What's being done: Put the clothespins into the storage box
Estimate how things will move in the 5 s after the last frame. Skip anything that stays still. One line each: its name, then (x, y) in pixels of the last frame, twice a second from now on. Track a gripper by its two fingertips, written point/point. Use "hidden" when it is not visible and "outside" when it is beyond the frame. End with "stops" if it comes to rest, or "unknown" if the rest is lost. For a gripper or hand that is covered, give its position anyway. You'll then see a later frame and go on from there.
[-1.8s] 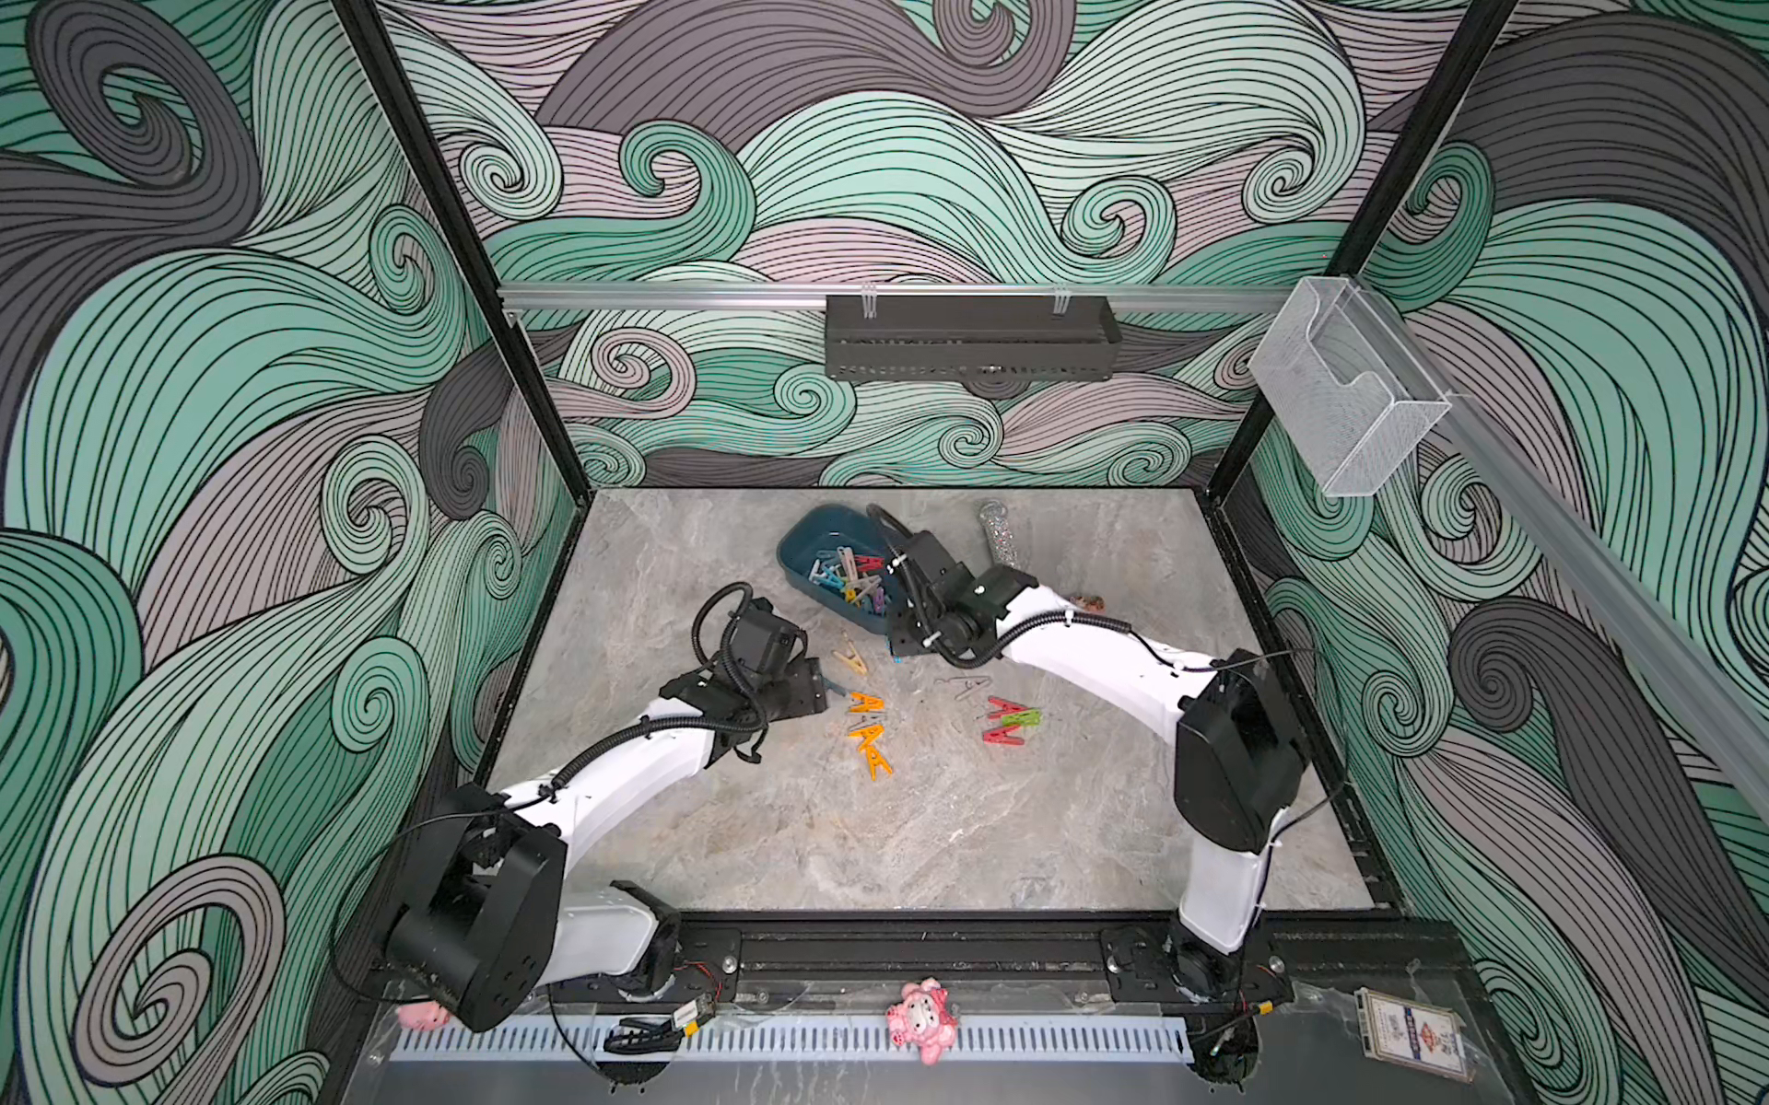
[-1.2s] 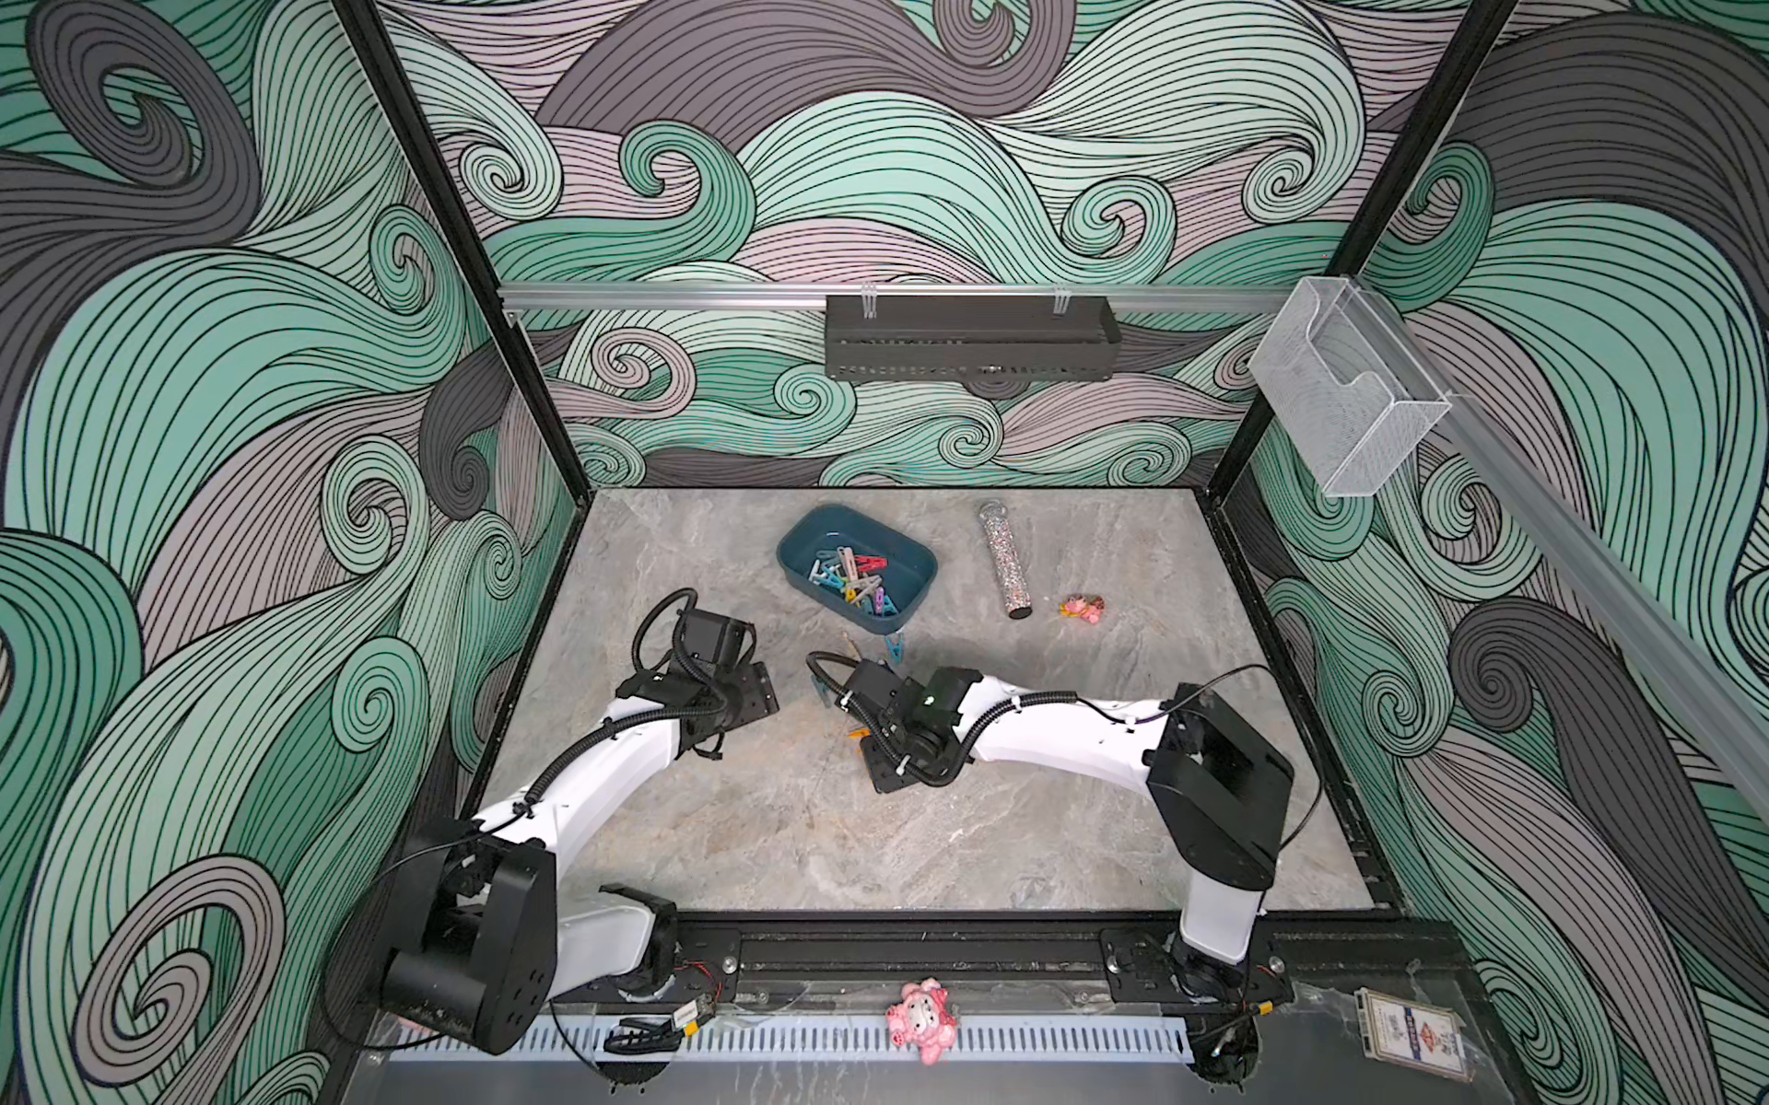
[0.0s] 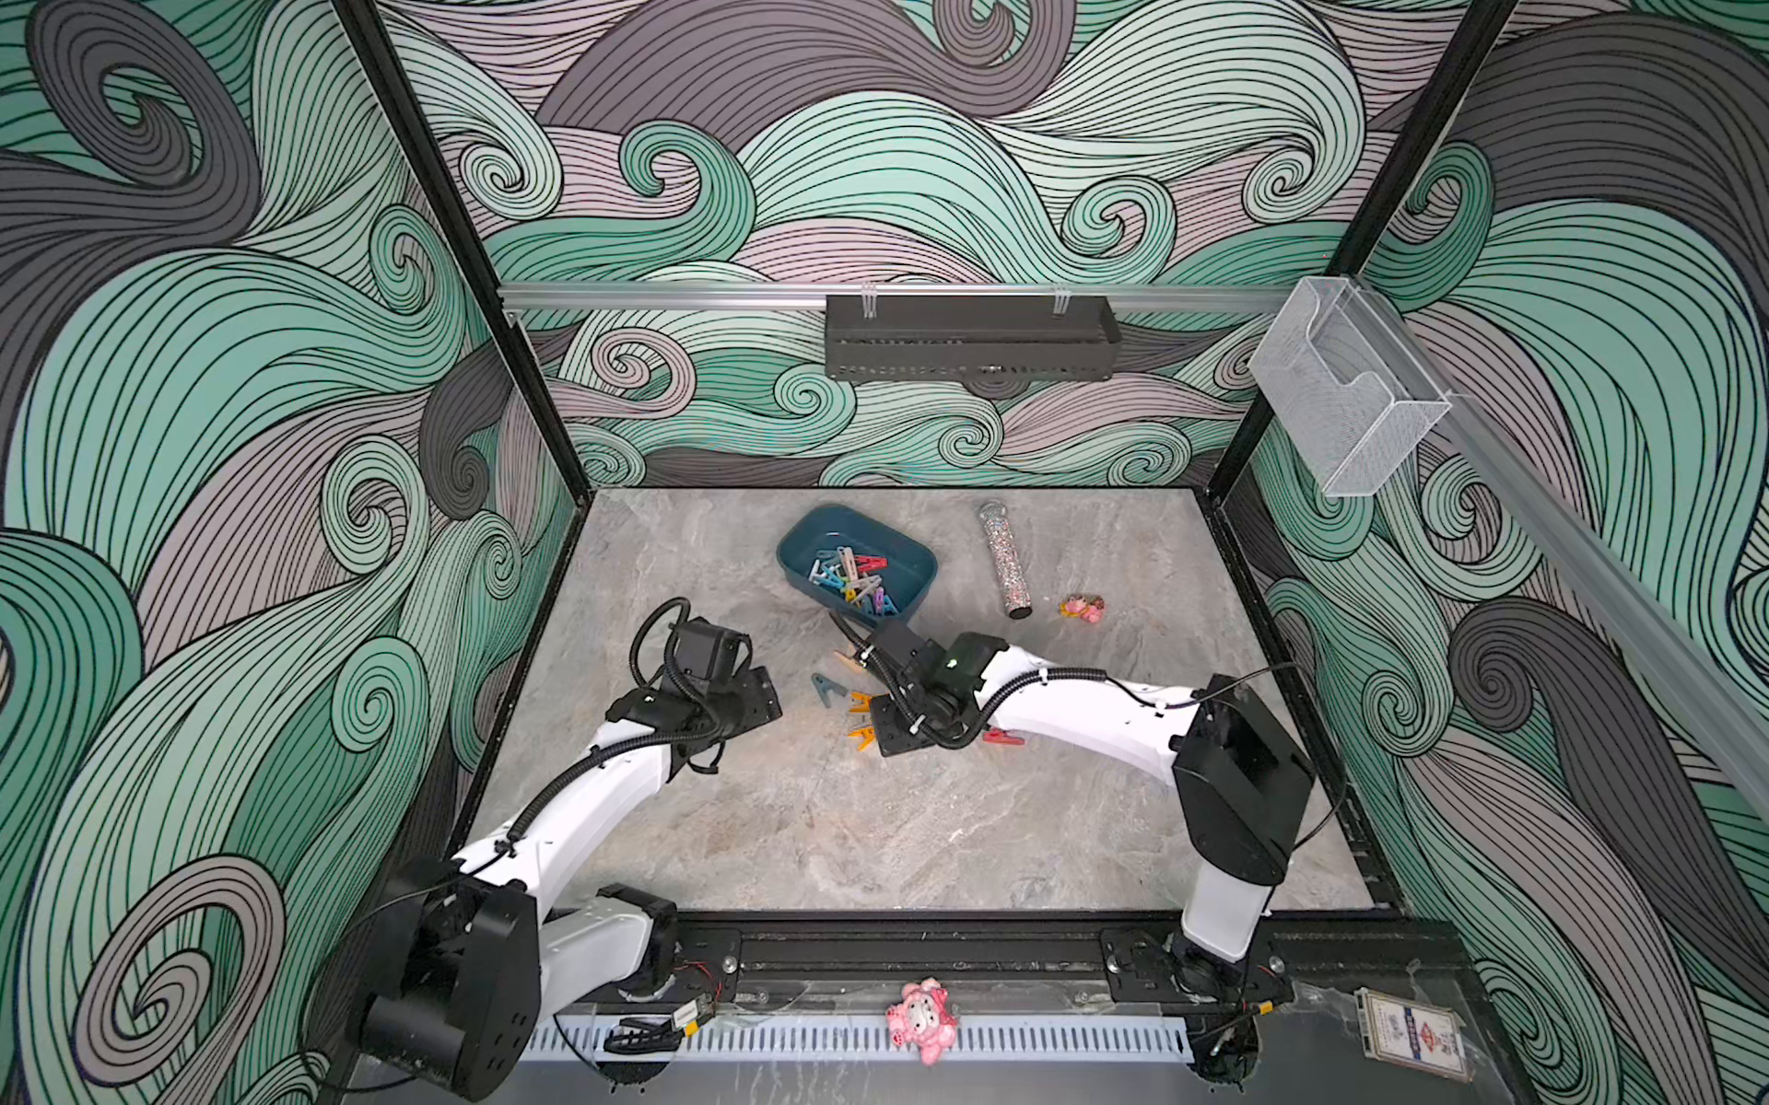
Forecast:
robot's left gripper: (728, 715)/(775, 694) (782, 718)/(830, 707) (797, 707)/(845, 700) (748, 692)/(798, 677) (703, 732)/(753, 712) (713, 741)/(763, 722) (720, 738)/(767, 720) (724, 718)/(772, 703) (726, 711)/(775, 696) (757, 691)/(807, 693) (832, 662)/(874, 683)
robot's right gripper: (895, 735)/(896, 735) (902, 610)/(904, 610) (890, 576)/(904, 576) (879, 626)/(896, 623) (845, 708)/(860, 703) (834, 698)/(850, 692) (836, 692)/(842, 690) (832, 690)/(842, 685) (832, 691)/(840, 687) (848, 667)/(850, 666) (900, 601)/(902, 601)

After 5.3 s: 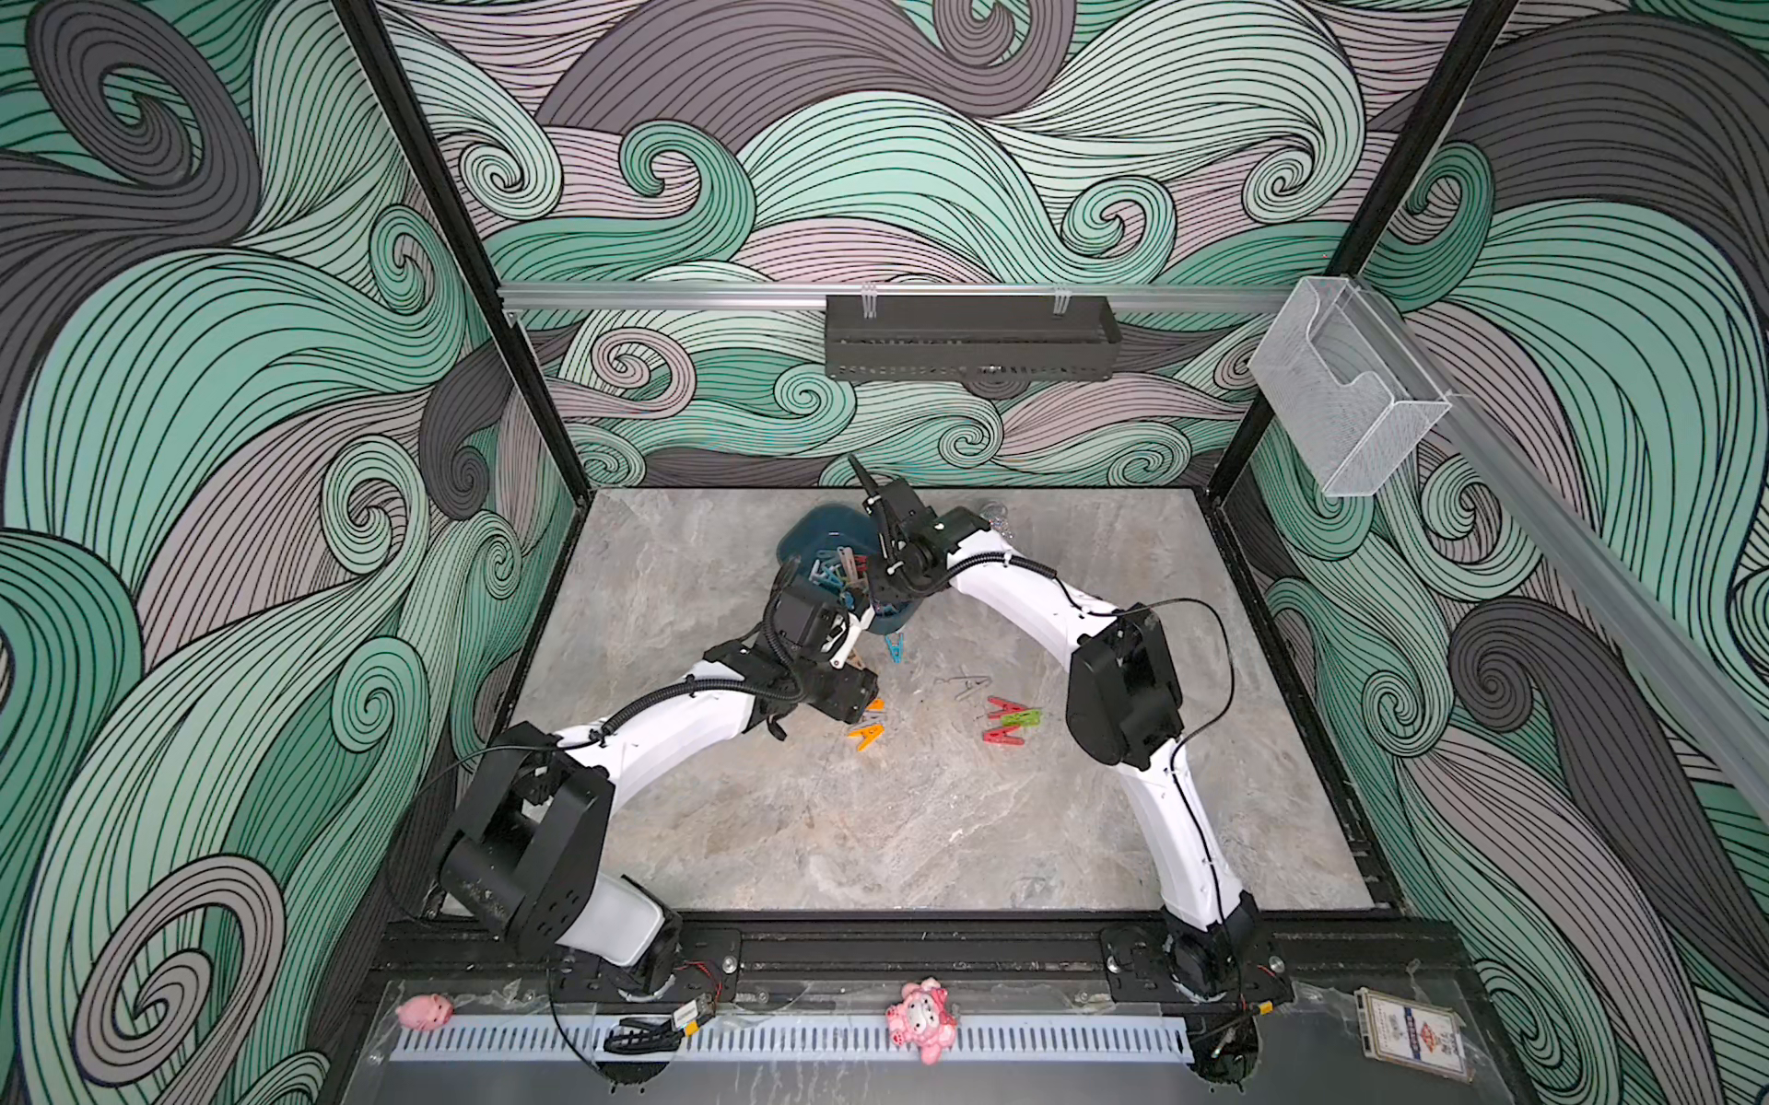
orange clothespin: (865, 735) (865, 735) hidden hidden hidden hidden hidden hidden hidden hidden (887, 594)
robot's left gripper: (836, 671)/(877, 693) (801, 670)/(847, 688) (738, 731)/(790, 731) (729, 750)/(782, 746) (732, 750)/(785, 747) (734, 749)/(786, 747) (740, 749)/(791, 747) (759, 725)/(809, 729) (817, 670)/(863, 684) (826, 664)/(871, 680) (818, 677)/(863, 694)
robot's right gripper: (884, 587)/(896, 585) (899, 610)/(918, 606) (872, 727)/(894, 720) (862, 751)/(890, 748) (849, 746)/(879, 744) (846, 738)/(868, 738) (871, 735)/(876, 735) (885, 706)/(887, 706) (899, 595)/(900, 594) (885, 585)/(901, 583) (963, 671)/(980, 670)

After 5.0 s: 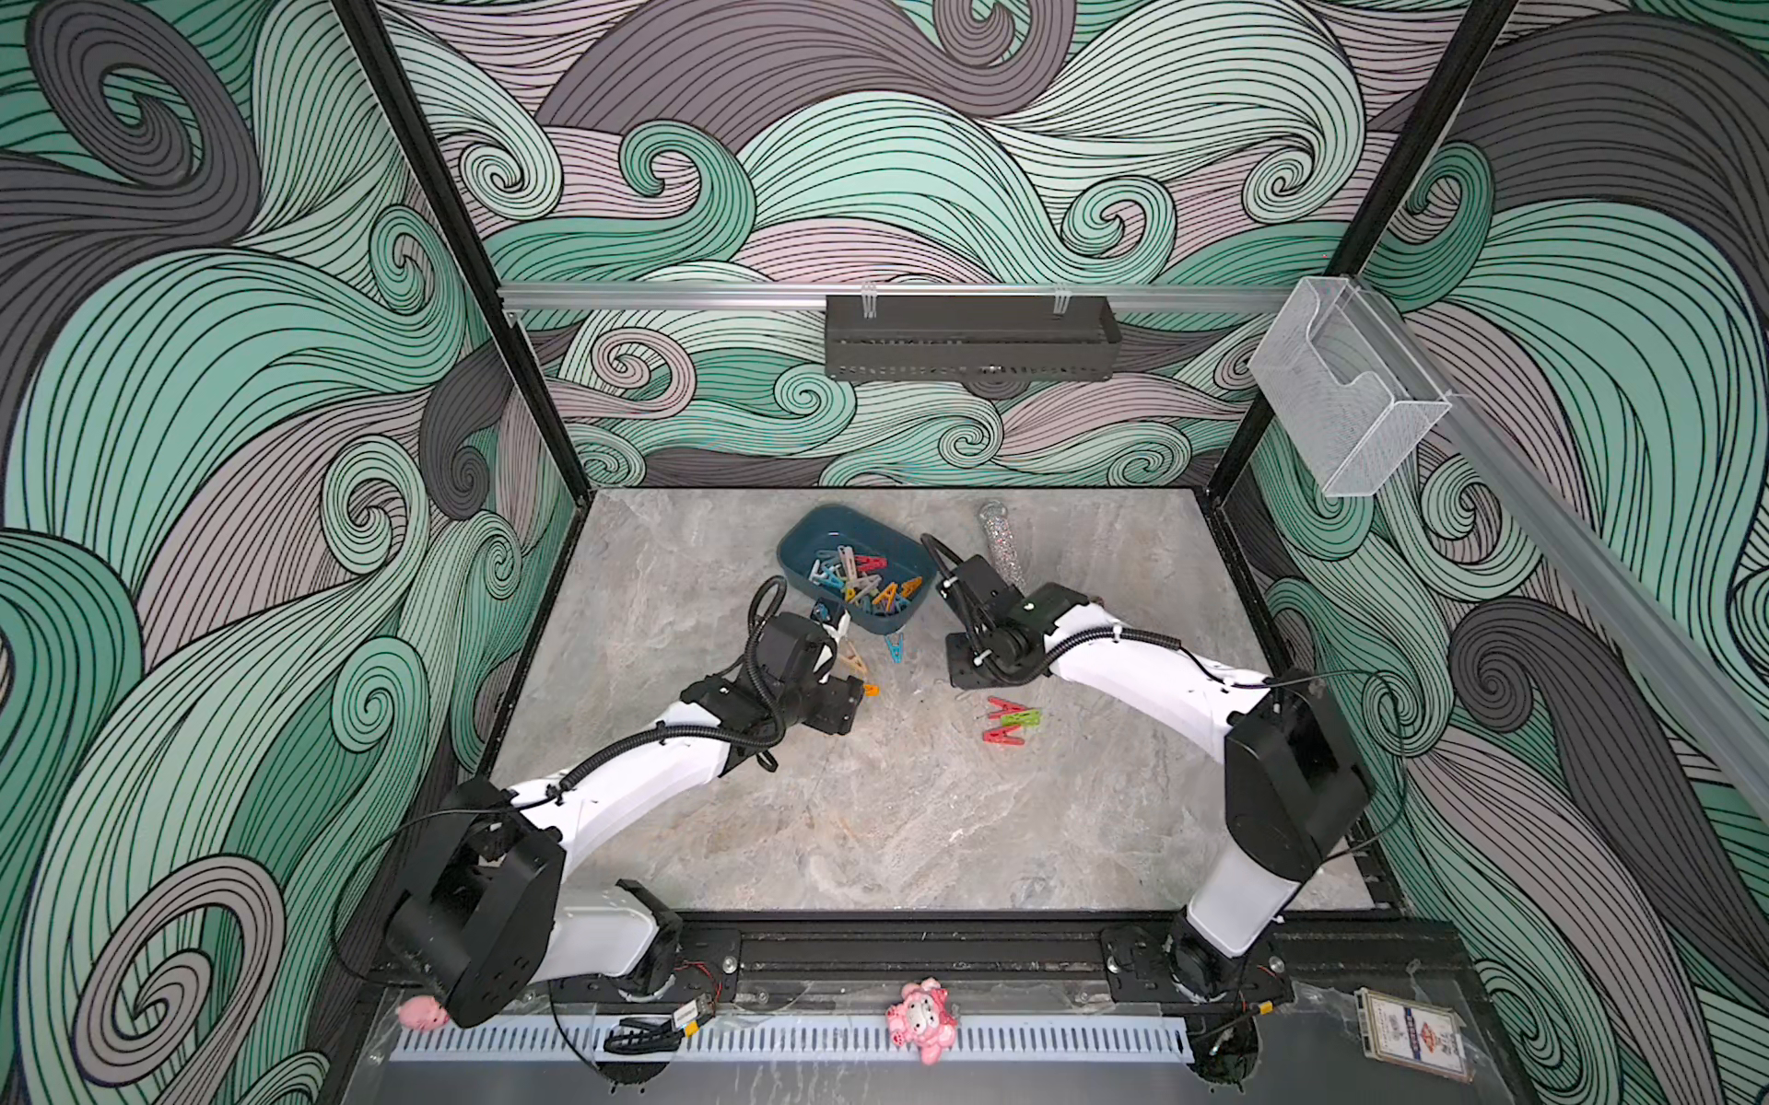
robot's left gripper: (818, 677)/(863, 694) (886, 739)/(926, 773) (917, 728)/(961, 776) (916, 732)/(959, 781) (898, 698)/(947, 741) (841, 681)/(897, 703) (841, 690)/(896, 713) (844, 698)/(898, 722) (842, 703)/(895, 727) (832, 696)/(887, 719) (798, 699)/(856, 714)
robot's right gripper: (963, 671)/(980, 670) (1010, 716)/(1036, 721) (1024, 713)/(1047, 724) (1020, 707)/(1032, 714) (1021, 697)/(1023, 698) (976, 685)/(1003, 691) (951, 683)/(982, 692) (929, 666)/(960, 675) (947, 680)/(960, 681) (957, 680)/(963, 681) (940, 657)/(945, 657)

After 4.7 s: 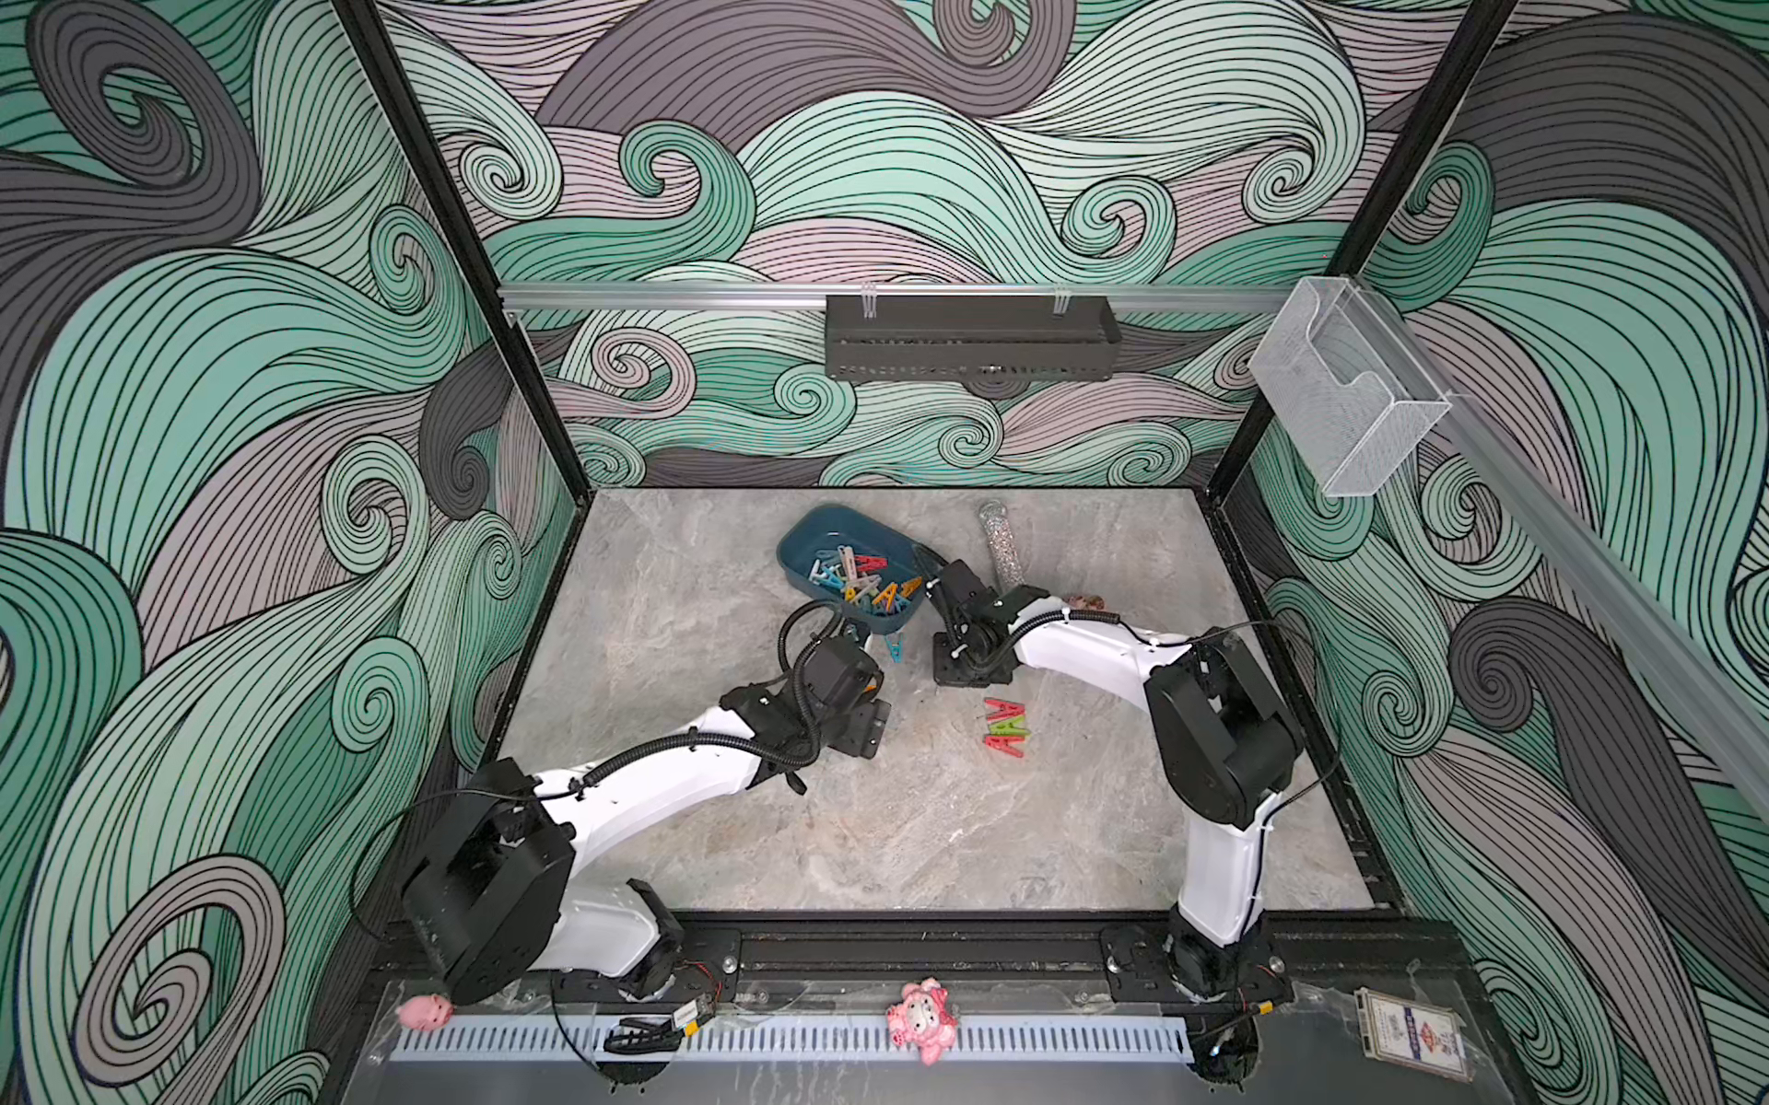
pale pink clothespin: hidden (965, 682) hidden hidden hidden hidden hidden (876, 577) stops
robot's left gripper: (822, 694)/(878, 715) (796, 698)/(854, 712) (813, 704)/(869, 720) (820, 703)/(876, 722) (816, 701)/(872, 720) (784, 699)/(842, 714) (774, 699)/(832, 710) (812, 695)/(867, 717) (882, 710)/(926, 750) (891, 707)/(935, 748) (873, 733)/(913, 778)
robot's right gripper: (954, 675)/(959, 675) (935, 651)/(946, 651) (946, 675)/(966, 674) (954, 682)/(963, 681) (958, 674)/(961, 674) (907, 607)/(910, 607) (890, 571)/(905, 571) (933, 613)/(951, 613) (1009, 740)/(1034, 741) (993, 745)/(1022, 754) (969, 755)/(996, 759)

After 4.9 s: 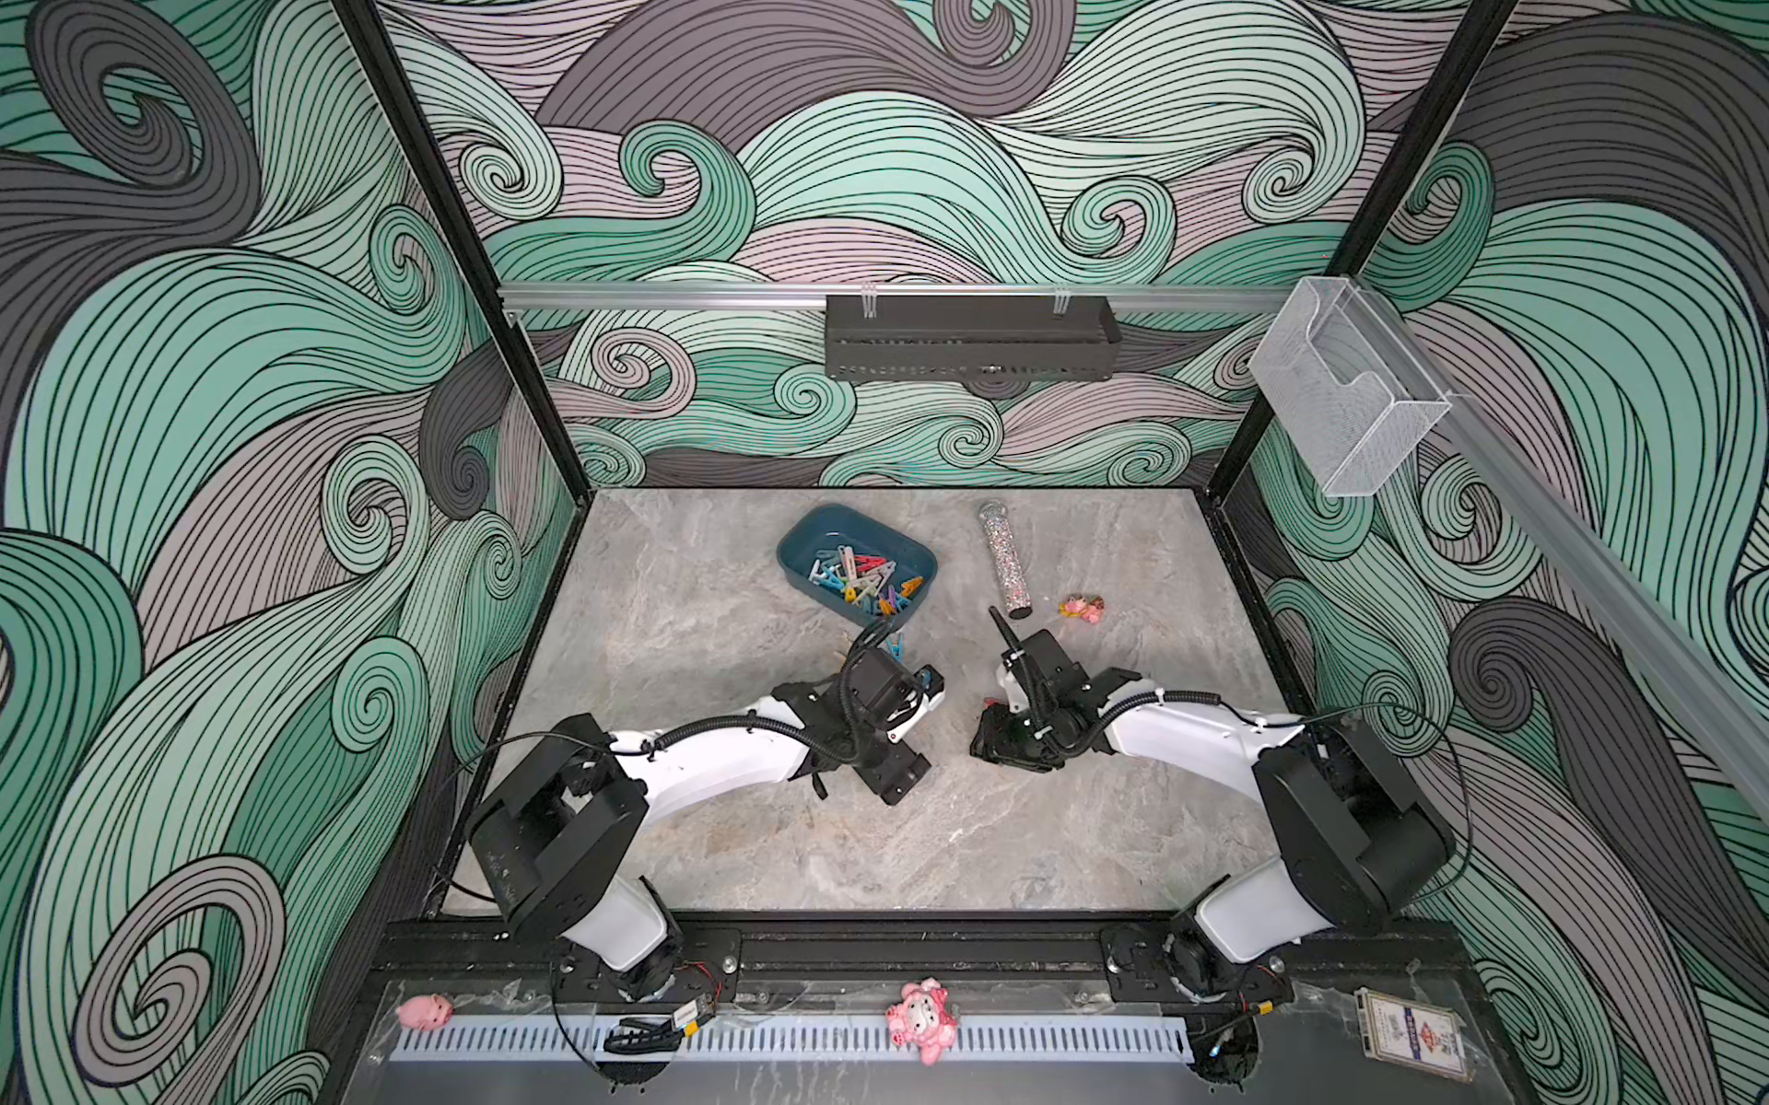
red clothespin: (1006, 707) hidden hidden hidden (1006, 707) (1006, 707) (1006, 707) (1006, 707) (1006, 707) (999, 710) (964, 672)
robot's left gripper: (880, 732)/(919, 777) (867, 726)/(909, 769) (810, 678)/(864, 703) (761, 673)/(820, 684) (774, 672)/(832, 683) (858, 693)/(902, 726) (907, 729)/(943, 771) (900, 731)/(937, 773) (886, 733)/(924, 776) (879, 730)/(919, 772) (815, 689)/(867, 713)
robot's right gripper: (971, 752)/(999, 758) (986, 763)/(994, 763) (966, 706)/(968, 706) (885, 597)/(886, 597) (878, 569)/(897, 566) (943, 618)/(969, 614) (1020, 710)/(1042, 709) (997, 709)/(1019, 705) (986, 702)/(1008, 695) (990, 700)/(999, 697) (964, 661)/(966, 661)

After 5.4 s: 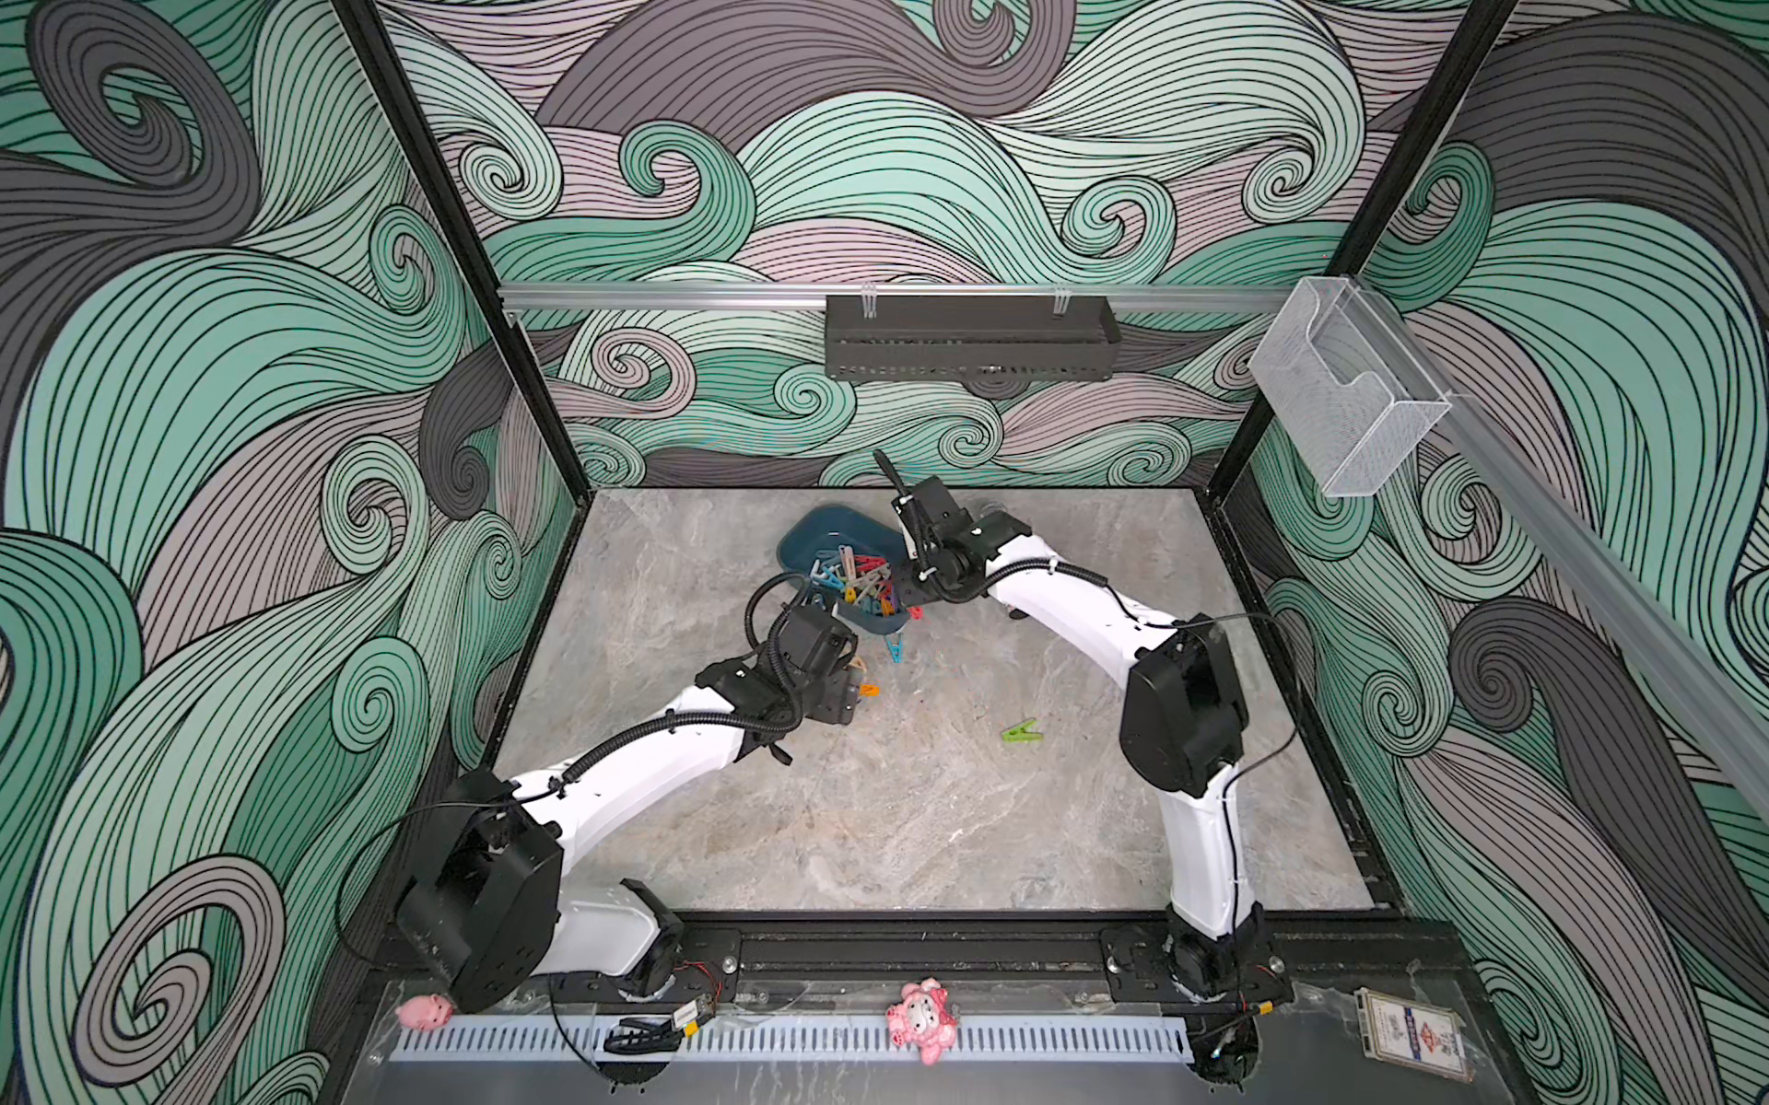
green clothespin: (1020, 732) (1020, 732) (1020, 732) (1020, 732) (1020, 732) (1019, 732) (1015, 732) (995, 707) (954, 649) (920, 609) (893, 577)
robot's left gripper: (791, 670)/(849, 684) (789, 671)/(847, 684) (804, 671)/(860, 688) (866, 696)/(915, 730) (880, 704)/(928, 739) (880, 704)/(927, 739) (877, 702)/(925, 738) (848, 690)/(897, 726) (768, 666)/(827, 682) (740, 677)/(800, 680) (737, 684)/(798, 685)
robot's right gripper: (912, 585)/(913, 585) (898, 557)/(907, 555) (927, 580)/(945, 577) (1013, 707)/(1047, 707) (1012, 715)/(1041, 725) (1008, 715)/(1022, 721) (1009, 717)/(1012, 719) (988, 689)/(990, 690) (947, 630)/(949, 631) (905, 564)/(907, 564) (888, 545)/(900, 545)

